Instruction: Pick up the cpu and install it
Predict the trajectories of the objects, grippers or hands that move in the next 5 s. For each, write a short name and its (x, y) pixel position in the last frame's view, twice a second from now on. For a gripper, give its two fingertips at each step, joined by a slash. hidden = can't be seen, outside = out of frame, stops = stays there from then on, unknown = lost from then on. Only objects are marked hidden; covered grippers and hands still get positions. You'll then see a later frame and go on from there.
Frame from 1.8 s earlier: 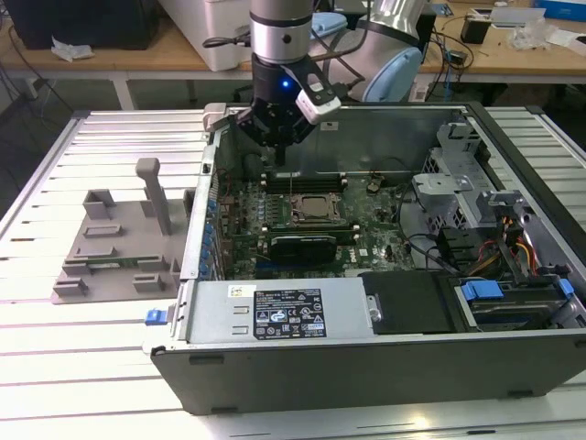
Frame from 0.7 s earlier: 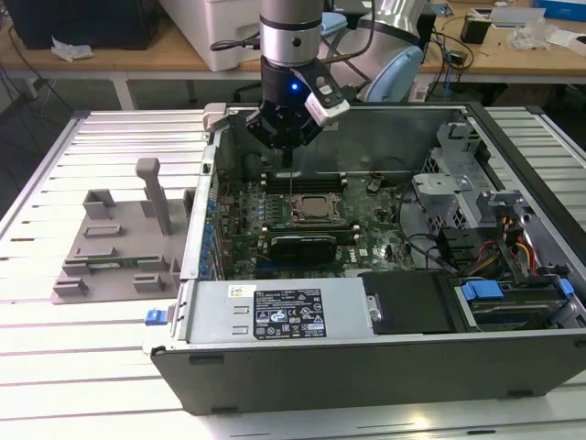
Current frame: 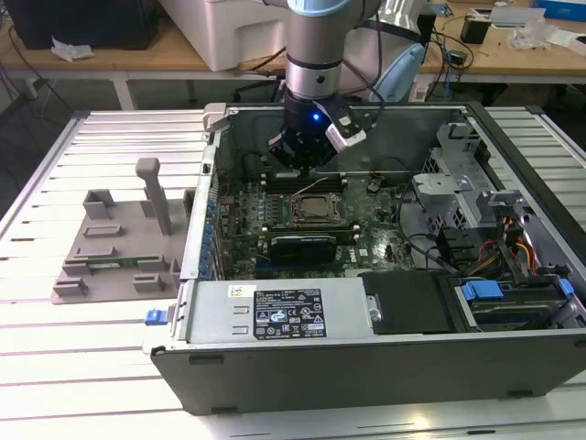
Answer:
black robot gripper: (302, 179)/(307, 179) (307, 182)/(312, 182) (312, 186)/(317, 186) (318, 190)/(322, 190) (322, 192)/(326, 192) (324, 193)/(328, 193) (324, 192)/(329, 192) (324, 191)/(329, 191) (324, 201)/(329, 201) (326, 198)/(330, 198) (328, 191)/(332, 191)

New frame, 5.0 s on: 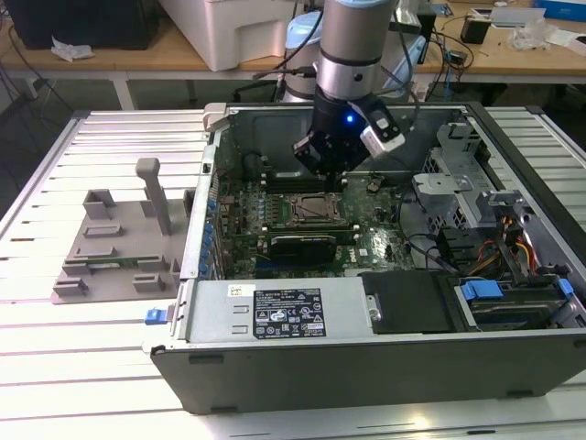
black robot gripper: (328, 191)/(332, 191) (329, 185)/(333, 185) (329, 185)/(333, 185) (328, 192)/(333, 192) (328, 203)/(332, 203) (315, 208)/(319, 208) (309, 216)/(314, 216) (303, 221)/(307, 221) (296, 225)/(301, 225) (291, 227)/(296, 227) (287, 228)/(291, 228)

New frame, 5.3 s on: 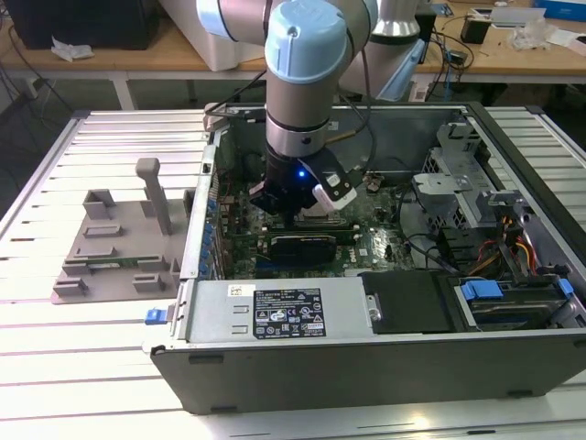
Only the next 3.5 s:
black robot gripper: (287, 226)/(291, 226) (286, 223)/(291, 223) (288, 218)/(293, 218) (299, 216)/(304, 216) (307, 213)/(311, 213) (312, 208)/(316, 208) (313, 198)/(318, 198) (314, 188)/(319, 188)

